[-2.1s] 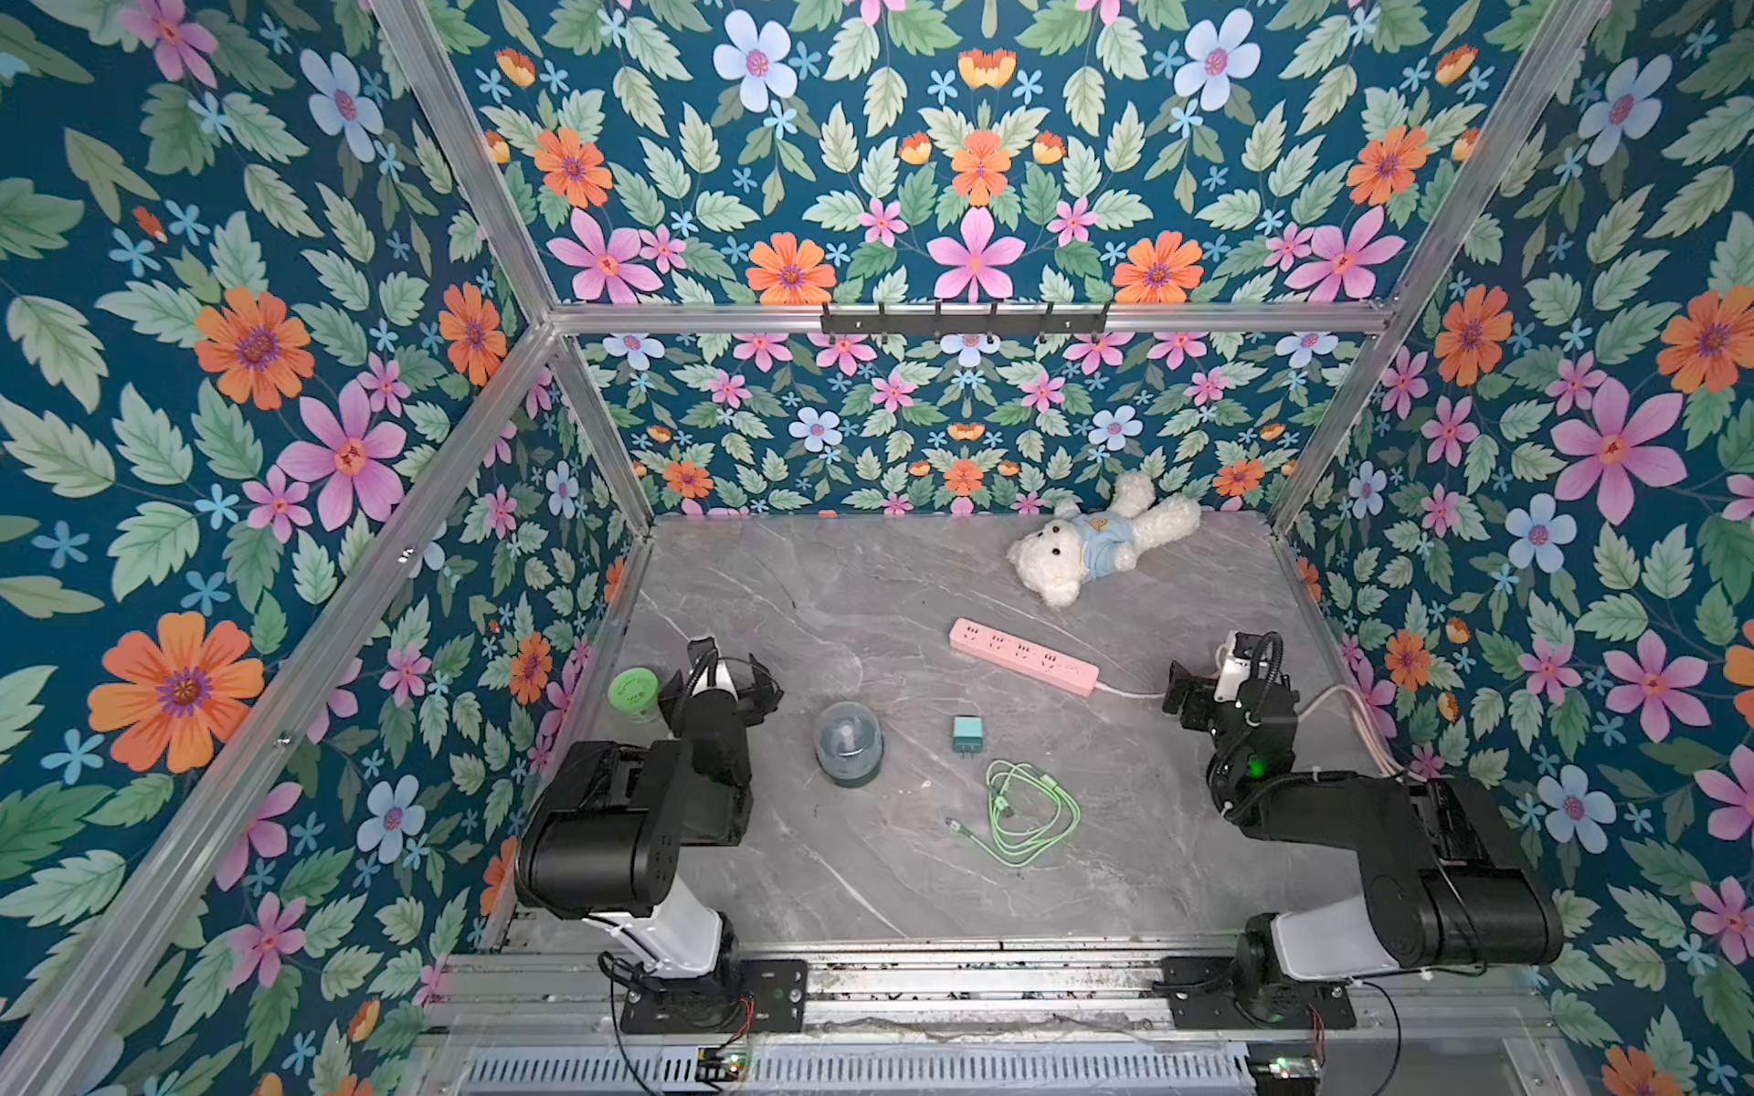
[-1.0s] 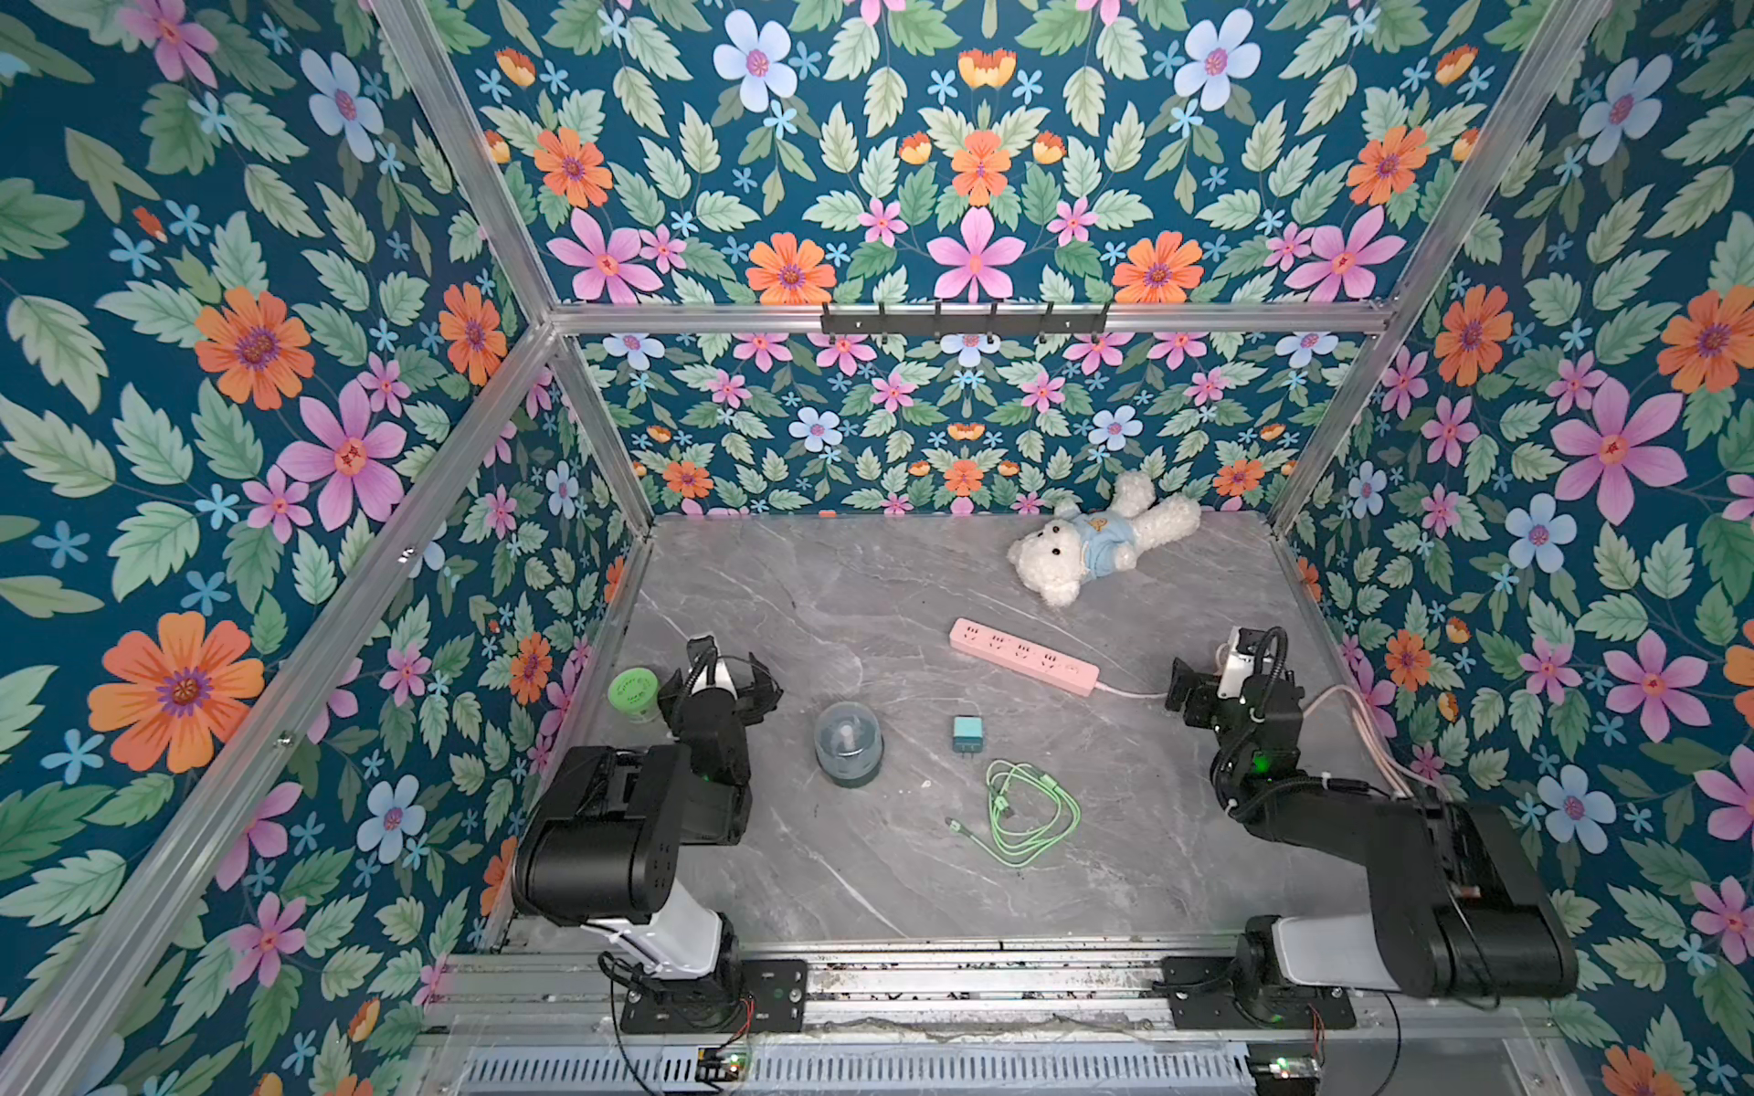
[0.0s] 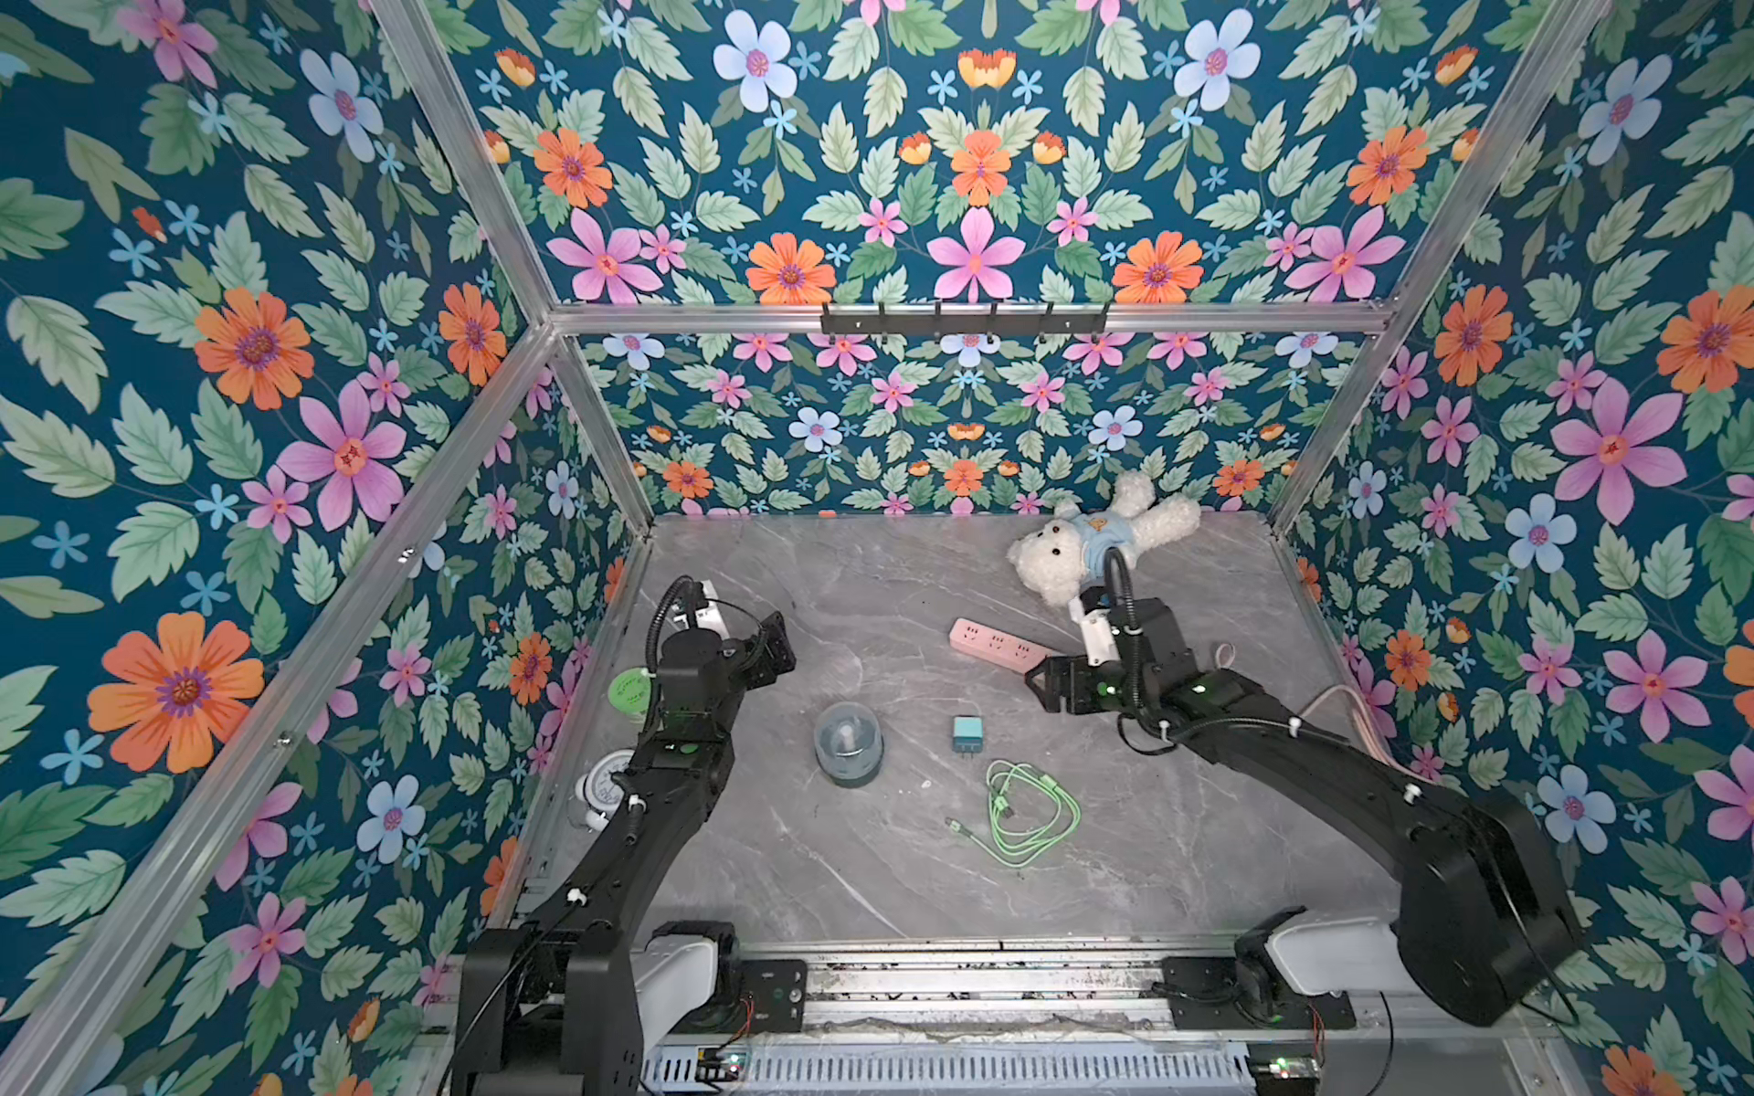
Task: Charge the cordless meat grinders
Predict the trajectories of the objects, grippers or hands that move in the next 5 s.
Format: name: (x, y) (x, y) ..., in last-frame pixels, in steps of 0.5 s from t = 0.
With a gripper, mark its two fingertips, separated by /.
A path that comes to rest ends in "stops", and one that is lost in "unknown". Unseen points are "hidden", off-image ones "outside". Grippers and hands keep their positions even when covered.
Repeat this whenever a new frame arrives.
teal USB charger: (968, 734) (968, 734) hidden hidden (978, 715) (973, 703) (972, 701) (968, 699) hidden hidden hidden
robot's left gripper: (712, 634)/(776, 616) (731, 643)/(792, 626) (741, 643)/(802, 627) (766, 633)/(827, 621) (875, 622)/(929, 628) (935, 663)/(975, 674) (962, 689)/(992, 701) (970, 692)/(982, 697) (976, 646)/(991, 651) (996, 616)/(1010, 622) (1001, 625)/(1012, 633)
robot's right gripper: (1028, 678)/(1076, 674) (948, 716)/(996, 707) (955, 736)/(993, 728) (971, 740)/(996, 734) (960, 719)/(979, 698) (956, 711)/(973, 685) (952, 707)/(969, 680) (950, 710)/(970, 680) (1036, 675)/(1078, 651) (1090, 672)/(1132, 673) (1053, 677)/(1085, 672)

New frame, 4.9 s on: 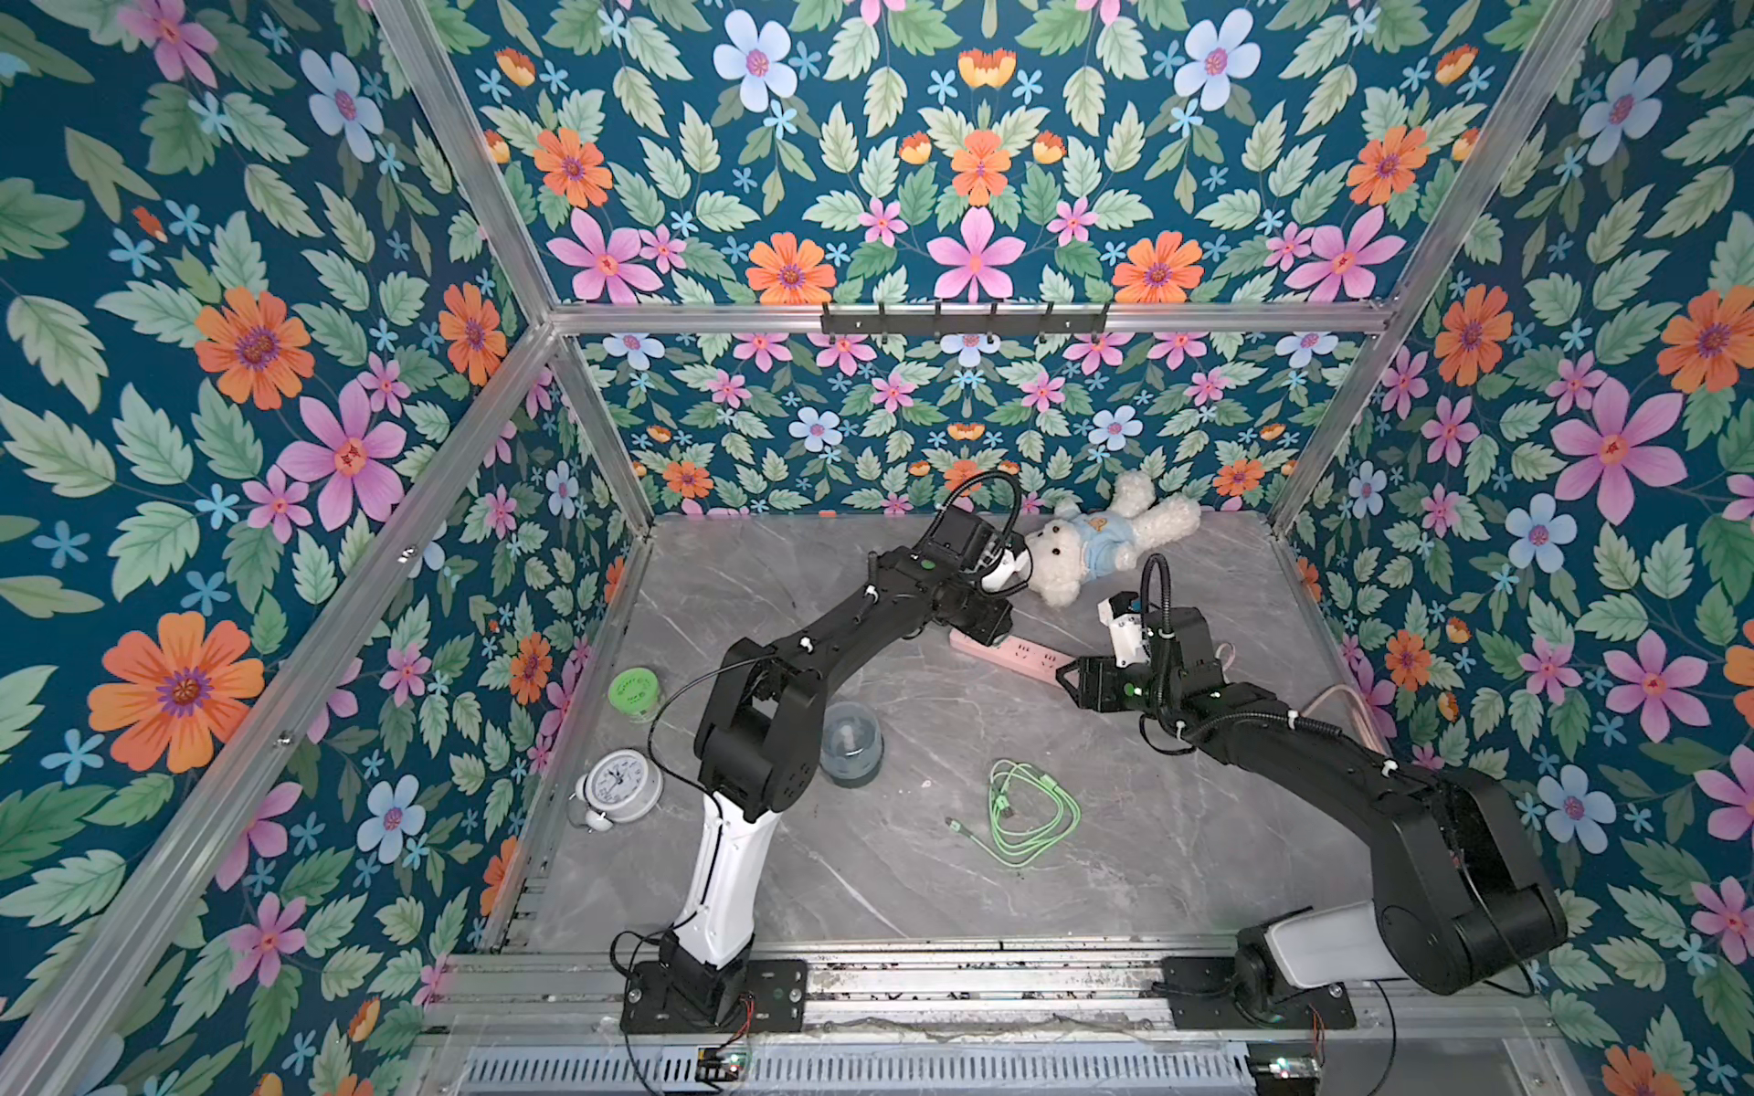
teal USB charger: hidden (1006, 674) (1003, 715) (998, 715) (1000, 699) (989, 649) (976, 625) (964, 608) (960, 608) (957, 623) (965, 644)
pink power strip: (1022, 655) (1022, 655) (1022, 655) (1022, 655) (1022, 655) (1022, 655) (1022, 656) (1022, 657) (1022, 667) (1013, 697) (1011, 704)
robot's left gripper: (998, 619)/(1010, 627) (1015, 667)/(1020, 678) (1010, 711)/(1009, 724) (1009, 713)/(1008, 728) (1003, 703)/(1002, 718) (1003, 645)/(1003, 660) (978, 610)/(979, 625) (970, 604)/(970, 618) (969, 607)/(969, 621) (966, 617)/(966, 631) (969, 640)/(968, 654)
robot's right gripper: (1058, 675)/(1091, 674) (1032, 695)/(1049, 675) (1024, 708)/(1029, 688) (1009, 716)/(1011, 700) (1016, 722)/(1022, 702) (1049, 679)/(1069, 660) (1044, 667)/(1062, 642) (1036, 671)/(1052, 645) (1034, 682)/(1042, 663) (1031, 715)/(1031, 690) (1022, 727)/(1024, 688)

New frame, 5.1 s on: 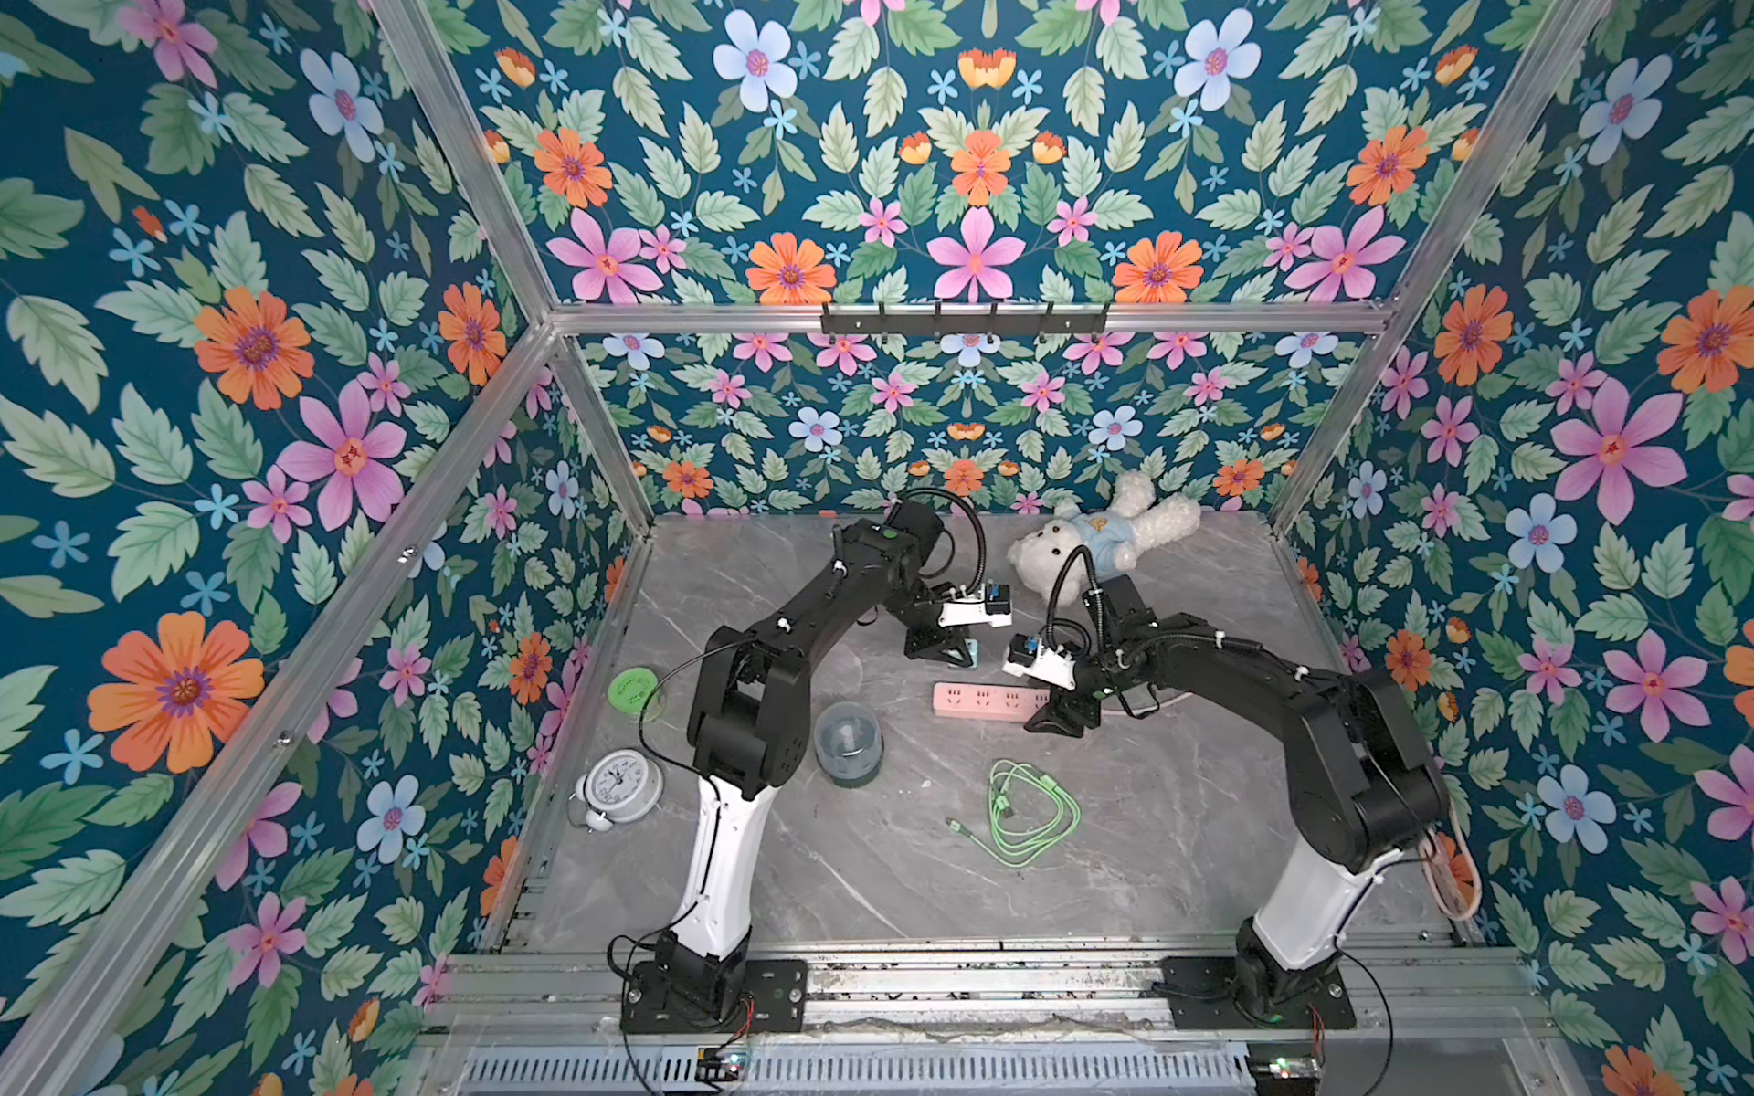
teal USB charger: (968, 649) (981, 671) stops
robot's left gripper: (972, 649)/(970, 662) (988, 669)/(986, 682) (989, 674)/(988, 688) (993, 677)/(992, 690) (990, 689)/(990, 702) (990, 682)/(990, 695) (994, 627)/(1003, 668) (952, 617)/(980, 650) (923, 630)/(960, 654) (917, 627)/(955, 649) (908, 622)/(947, 642)
robot's right gripper: (1027, 727)/(1031, 687) (1061, 719)/(1075, 683) (1062, 713)/(1078, 677) (1060, 714)/(1077, 678) (1060, 708)/(1077, 673) (1060, 704)/(1078, 666) (1057, 705)/(1078, 663) (1024, 712)/(1052, 688) (988, 778)/(1019, 764) (991, 799)/(1013, 790) (1004, 801)/(1013, 798)

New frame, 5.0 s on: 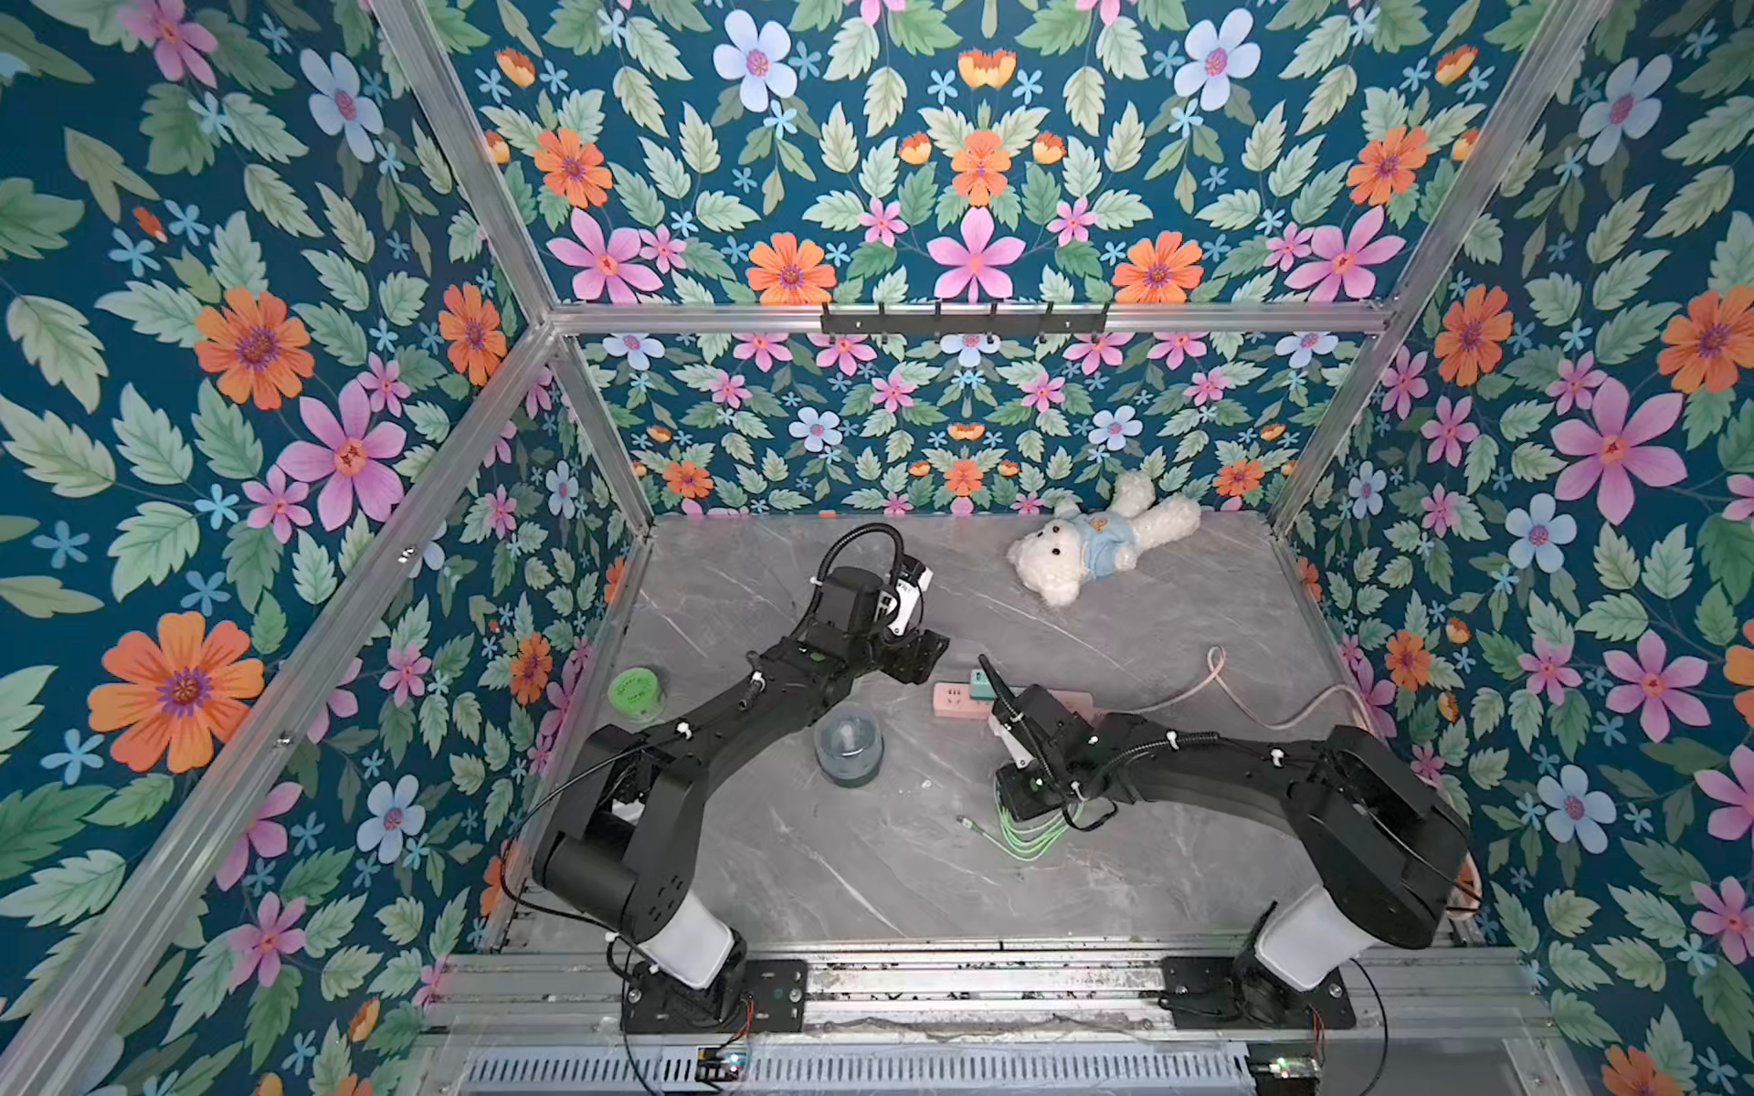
robot's left gripper: (908, 622)/(947, 642) (919, 620)/(956, 640) (939, 648)/(971, 667) (969, 681)/(994, 696) (997, 696)/(1008, 702) (1006, 694)/(1007, 695) (1006, 690)/(1007, 690) (1011, 701)/(1011, 702) stops
robot's right gripper: (1004, 801)/(1014, 798) (1017, 768)/(1024, 767) (1010, 748)/(1017, 746) (1002, 729)/(1006, 726) (998, 723)/(1002, 719) (994, 720)/(1006, 708) (1008, 738)/(1017, 729) stops

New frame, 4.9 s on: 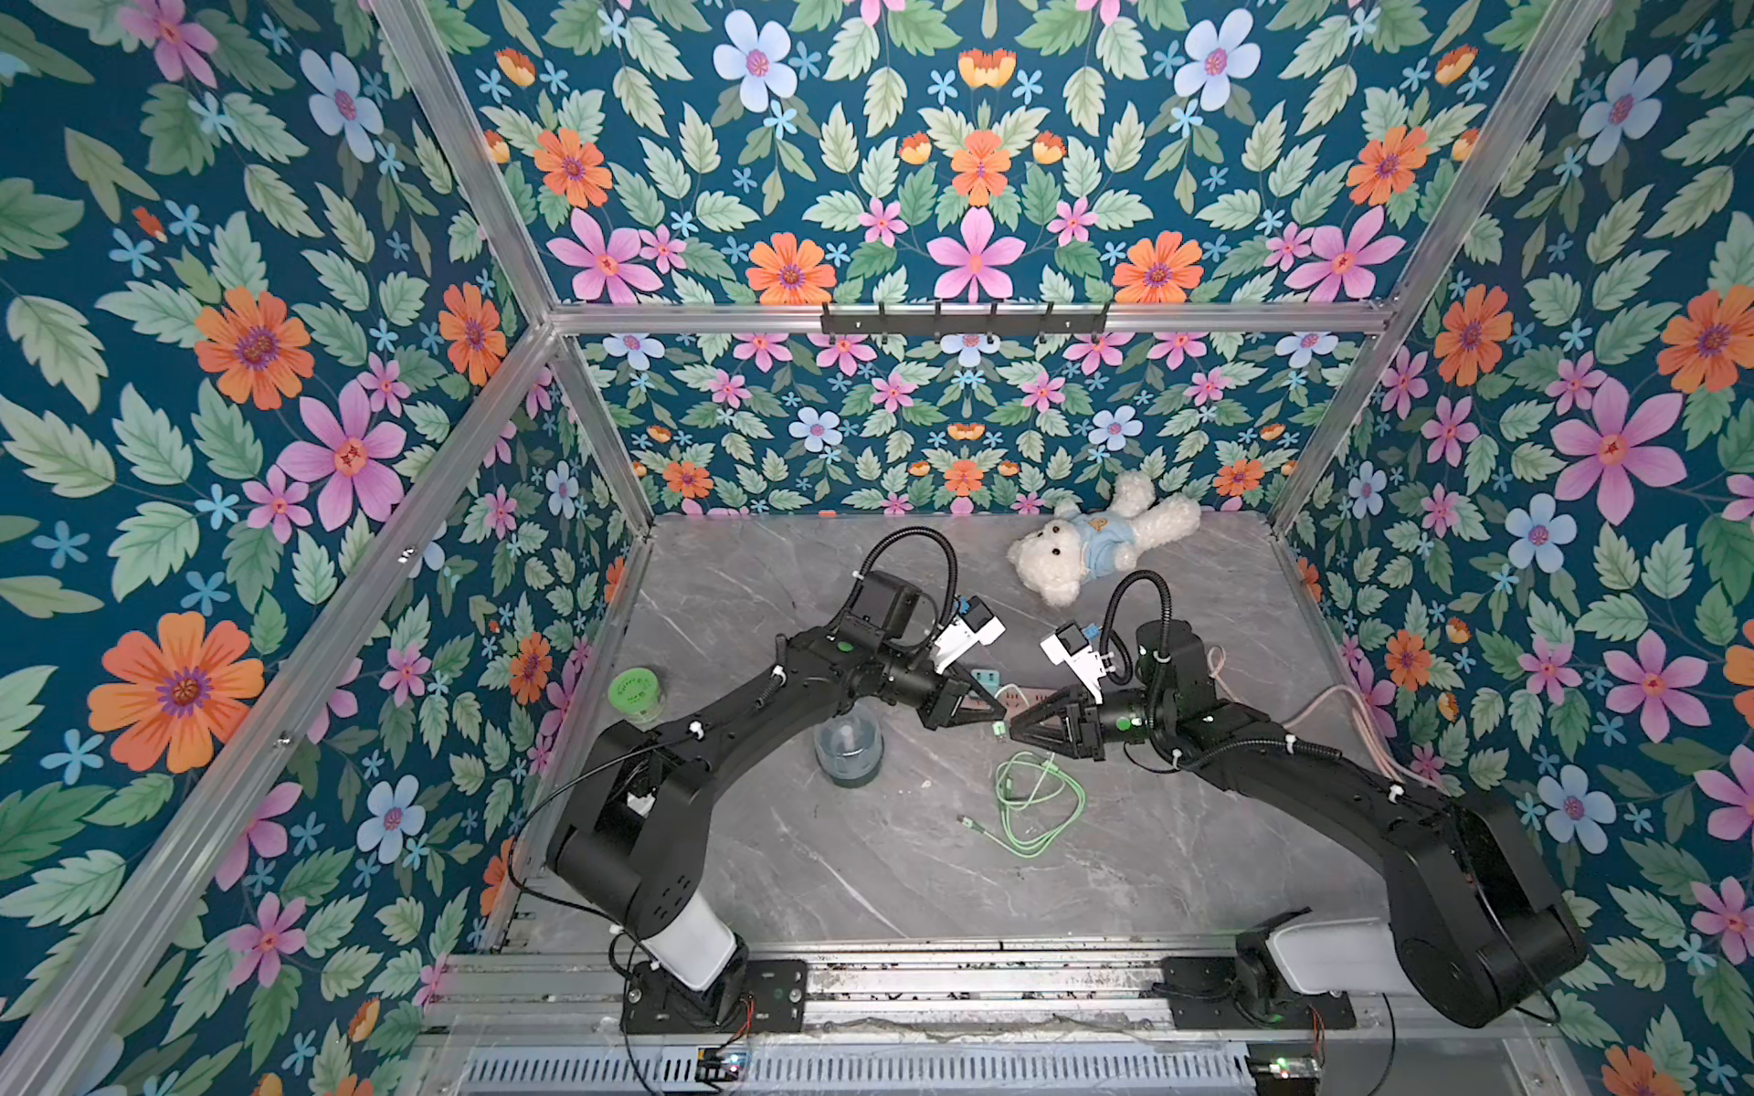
robot's left gripper: (1005, 713)/(1006, 714) (997, 690)/(998, 691) (976, 658)/(979, 659) (976, 652)/(978, 653) (980, 652)/(982, 652) (973, 657)/(975, 657) (974, 655)/(976, 655) (971, 662)/(973, 662) (974, 669)/(976, 668) (975, 670)/(977, 670) (948, 651)/(1004, 657)
robot's right gripper: (1011, 731)/(1012, 724) (1014, 739)/(1017, 730) (1038, 715)/(1051, 706) (1056, 715)/(1071, 707) stops

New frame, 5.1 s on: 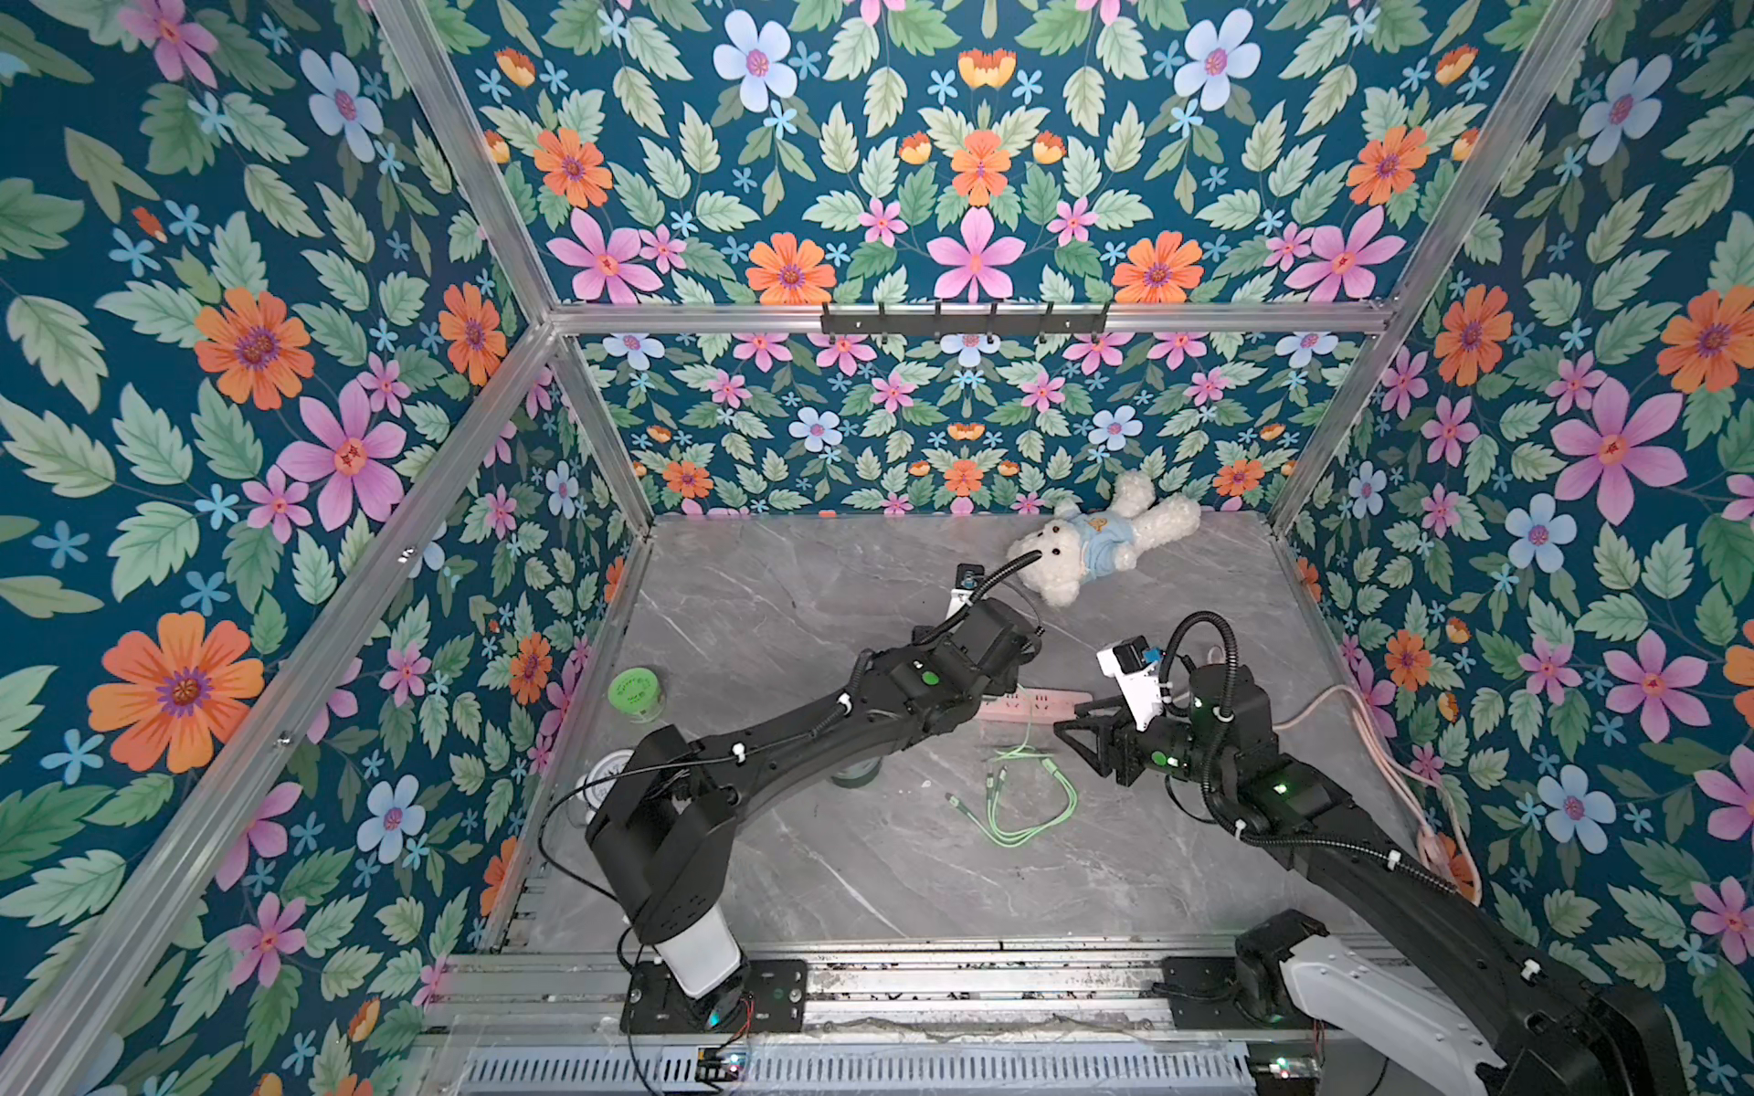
teal translucent meat grinder: (850, 743) (850, 743) (850, 743) (850, 743) (850, 743) (850, 743) (850, 743) (850, 743) (853, 745) (870, 758) (880, 767)
robot's left gripper: (938, 639)/(999, 646) (845, 635)/(911, 635) (772, 669)/(841, 661) (765, 687)/(832, 678) (758, 686)/(824, 674) (759, 688)/(826, 676) (764, 705)/(829, 688) (778, 737)/(841, 716) (817, 758)/(881, 747) (821, 771)/(888, 769) (828, 772)/(895, 770)
robot's right gripper: (1053, 728)/(1072, 713) (1001, 798)/(1015, 776) (965, 830)/(981, 805) (957, 824)/(972, 803) (952, 819)/(960, 808) (953, 815)/(954, 814) (948, 797)/(949, 796) (929, 773)/(930, 772) (922, 772)/(923, 771) (929, 773)/(929, 772) (938, 772)/(939, 771)

